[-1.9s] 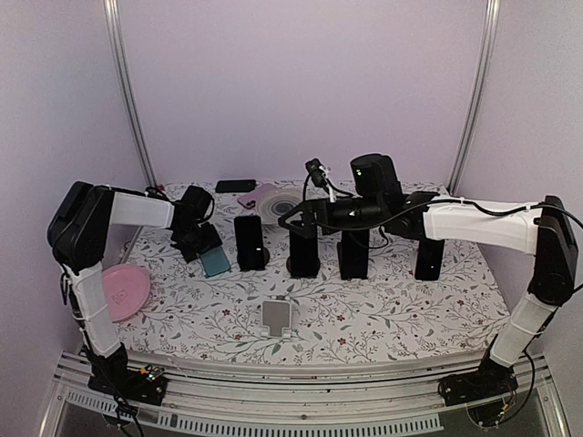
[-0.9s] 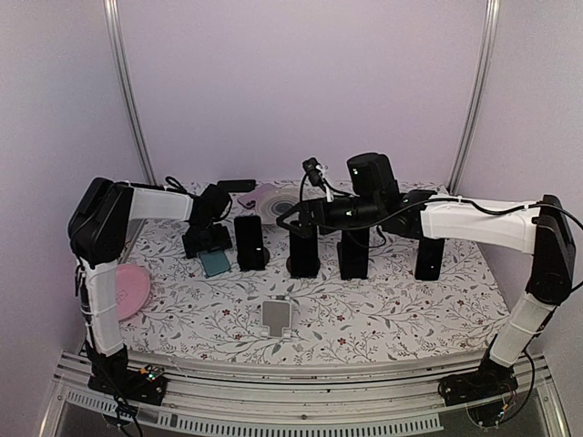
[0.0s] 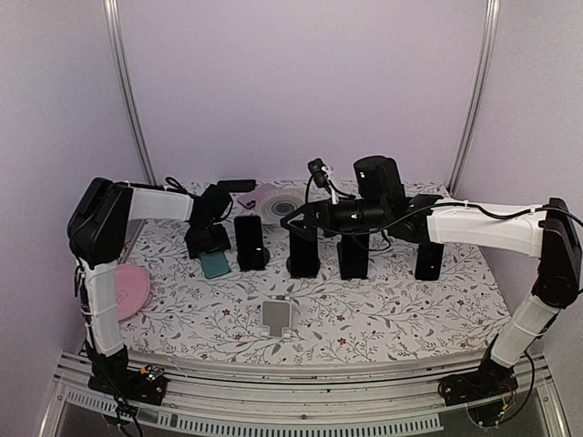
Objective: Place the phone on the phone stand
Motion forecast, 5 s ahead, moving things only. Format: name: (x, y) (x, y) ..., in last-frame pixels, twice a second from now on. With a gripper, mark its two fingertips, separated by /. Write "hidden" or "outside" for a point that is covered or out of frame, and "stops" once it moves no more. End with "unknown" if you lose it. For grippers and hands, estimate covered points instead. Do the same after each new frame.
teal phone with black screen: (212, 259) (208, 271) (208, 277) (210, 281) (216, 284) (222, 284) (225, 285) (222, 268) (214, 248) (212, 236) (214, 232)
robot's left gripper: (200, 257)/(222, 250) (196, 267)/(218, 261) (196, 273)/(218, 265) (200, 276)/(221, 266) (206, 279)/(226, 268) (215, 280)/(234, 266) (218, 273)/(237, 258) (203, 263)/(222, 244) (197, 235)/(210, 216) (199, 234)/(208, 217) (208, 222)/(209, 220)
robot's right gripper: (282, 223)/(305, 216) (277, 227)/(299, 221) (235, 255)/(259, 247) (225, 285)/(250, 280) (226, 284)/(245, 283) (227, 286)/(239, 287) (233, 288)/(235, 289) (231, 271)/(233, 270) (224, 254)/(226, 251) (221, 239)/(223, 236) (223, 240)/(224, 237)

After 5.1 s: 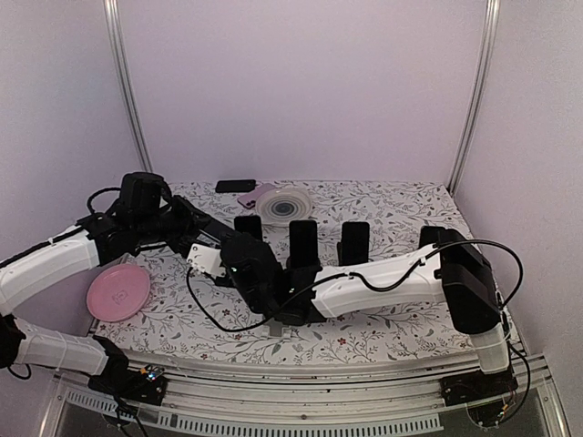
teal phone with black screen: (215, 230) (216, 223) (224, 218) (244, 225) (262, 239) (274, 248) (278, 260) (282, 271) (282, 267) (281, 273) (280, 278)
robot's left gripper: (209, 222)/(210, 219) (203, 208)/(205, 207) (219, 195)/(221, 195) (248, 211)/(250, 212) (271, 224)/(272, 225) (284, 234)/(284, 235) (281, 228)/(287, 239) (270, 236)/(289, 241) (257, 244)/(286, 245) (263, 249)/(302, 249) (266, 254)/(297, 254)
robot's right gripper: (219, 245)/(224, 233) (207, 266)/(225, 228) (240, 243)/(264, 209) (287, 245)/(295, 226) (288, 255)/(288, 245) (285, 253)/(284, 252) (290, 273)/(290, 272) (290, 281)/(291, 280) (288, 277)/(290, 275) (286, 281)/(287, 280) (286, 285)/(287, 284)

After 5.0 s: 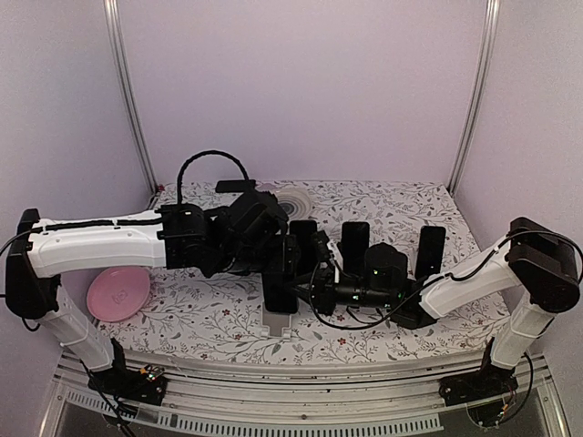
teal phone with black screen: (280, 279) (273, 284) (273, 294) (275, 305) stops
robot's left gripper: (266, 254)/(297, 254) (258, 262)/(290, 263) (259, 276)/(291, 277) (260, 282)/(292, 283) (262, 287)/(294, 289) (259, 287)/(298, 289) (257, 284)/(299, 285) (238, 254)/(280, 251) (194, 215)/(227, 205) (167, 226)/(193, 211) (161, 235)/(188, 220)
robot's right gripper: (286, 286)/(287, 284) (281, 287)/(292, 275) (313, 265)/(329, 251) (327, 254)/(344, 243) (328, 256)/(346, 245) (328, 258)/(346, 246) (328, 254)/(348, 244) (358, 222)/(382, 219) (430, 190)/(456, 200) (467, 212)/(493, 228) (473, 231)/(500, 245)

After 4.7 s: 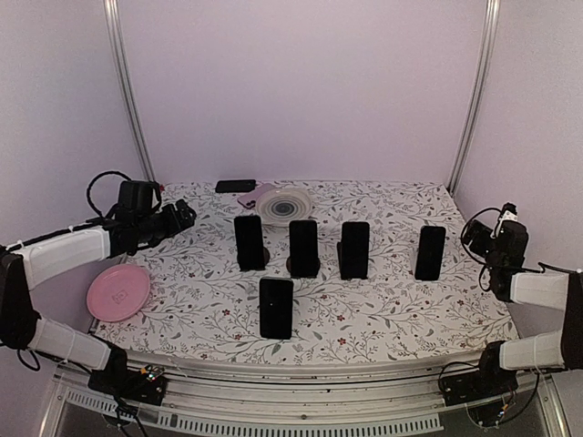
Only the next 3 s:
robot's left gripper: (168, 229)/(194, 214) (154, 234)/(181, 221) (149, 231)/(177, 222) (136, 220)/(166, 212) (127, 219)/(159, 213) (118, 230)/(151, 225) (131, 240)/(164, 241)
robot's right gripper: (472, 222)/(498, 237) (472, 225)/(500, 237) (468, 223)/(495, 234) (463, 227)/(491, 233) (460, 231)/(489, 237) stops

